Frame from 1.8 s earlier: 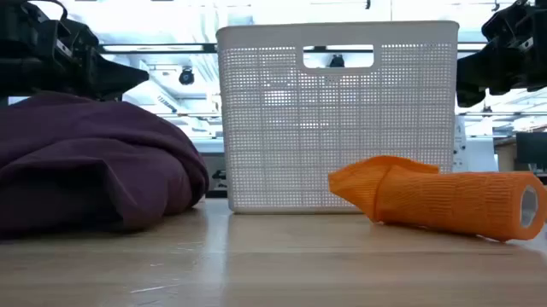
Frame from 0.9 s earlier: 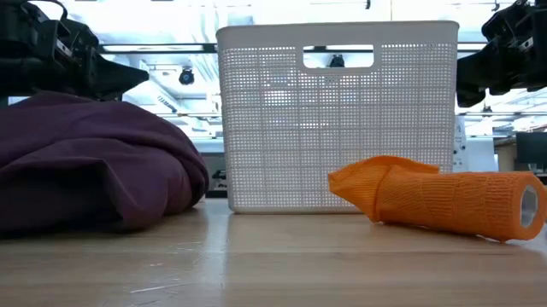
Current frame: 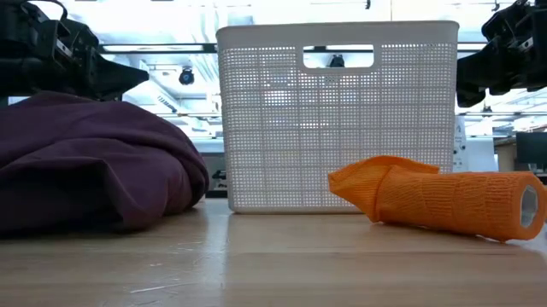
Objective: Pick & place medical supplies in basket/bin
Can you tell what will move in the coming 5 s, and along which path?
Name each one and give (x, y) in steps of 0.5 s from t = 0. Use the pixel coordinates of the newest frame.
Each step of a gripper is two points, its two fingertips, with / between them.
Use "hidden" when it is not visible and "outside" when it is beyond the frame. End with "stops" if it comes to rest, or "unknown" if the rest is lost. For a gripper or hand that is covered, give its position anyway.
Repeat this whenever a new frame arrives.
robot's right gripper: (411, 60)/(408, 64) (411, 58)/(408, 64) (411, 27)/(410, 41) (410, 14)/(420, 31) (397, 30)/(411, 45) (382, 75)/(397, 86) (374, 126)/(389, 135) (380, 158)/(398, 165) (376, 166)/(392, 172) (373, 172)/(388, 177) (379, 178)/(386, 181)

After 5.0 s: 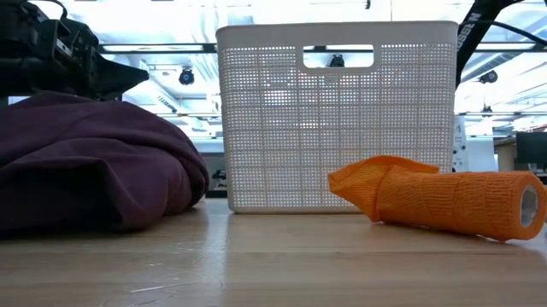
robot's right gripper: (379, 178)/(386, 181) (379, 160)/(383, 161) (374, 77)/(377, 80) (349, 50)/(351, 54) (333, 61)/(337, 65) (321, 53)/(333, 65) outside outside outside outside outside

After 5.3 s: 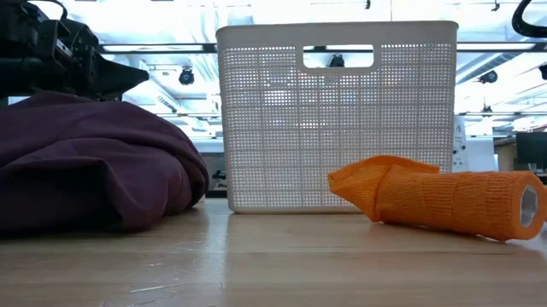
grey printed medical package: hidden hidden hidden hidden hidden (337, 17) (333, 78) (329, 103) (325, 128) (323, 153) (323, 178)
robot's right gripper: outside outside outside outside outside outside (322, 59)/(322, 59) (315, 95)/(315, 95) (317, 110)/(317, 109) (319, 113)/(318, 102) (307, 83)/(313, 79)

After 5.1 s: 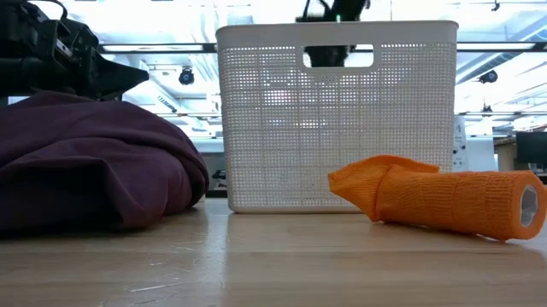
orange bandage roll: (443, 200) (443, 200) (443, 200) (443, 200) (443, 200) (443, 199) (424, 158) (349, 1) hidden (320, 87) (330, 128)
robot's right gripper: (300, 66)/(309, 65) outside outside (422, 35)/(455, 70) (395, 146)/(434, 152) (406, 186)/(445, 186) (410, 148)/(418, 150) outside (310, 14)/(313, 18) (309, 86)/(309, 89) (309, 134)/(309, 136)

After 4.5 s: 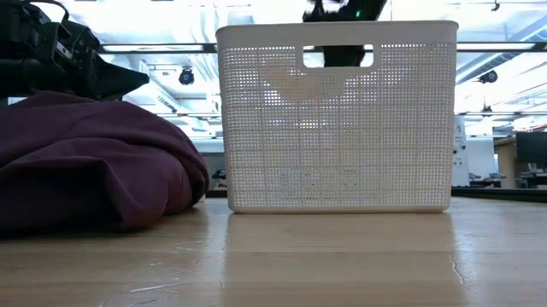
orange bandage roll: (320, 87) (330, 128) (340, 169) (344, 185) stops
robot's left gripper: (147, 81)/(147, 81) (147, 81)/(147, 81) (147, 81)/(147, 81) (147, 82)/(147, 82) (147, 81)/(147, 81) (150, 67)/(148, 62) (169, 42)/(171, 27) (195, 105)/(203, 94) (197, 130)/(204, 125) (196, 161)/(203, 160) (197, 158)/(206, 156)
robot's right gripper: (309, 86)/(309, 89) (309, 134)/(309, 136) (298, 89)/(303, 99) outside outside (406, 1)/(402, 7) outside/(406, 0) stops

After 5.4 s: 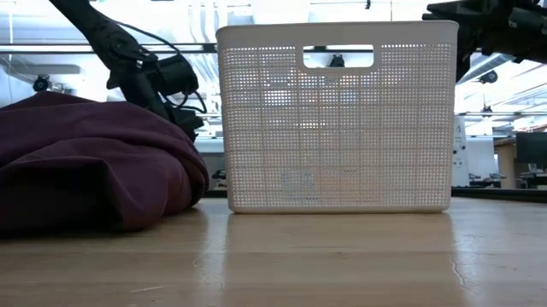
robot's left gripper: (178, 166)/(194, 159) (177, 176)/(195, 169) (175, 190)/(189, 187) (197, 128)/(205, 121) (220, 32)/(223, 19) (260, 45)/(264, 35) (265, 64)/(271, 46) (240, 3)/outside outside (140, 41)/(140, 41) (136, 57)/(136, 57)
robot's right gripper: (405, 4)/(403, 9) (405, 7)/(402, 12) (405, 7)/(402, 12) (405, 7)/(402, 12) (405, 7)/(402, 11) (403, 8)/(401, 13) (403, 9)/(401, 13) (404, 8)/(401, 12) (403, 10)/(401, 13) (401, 22)/(399, 25) (405, 23)/(402, 26)

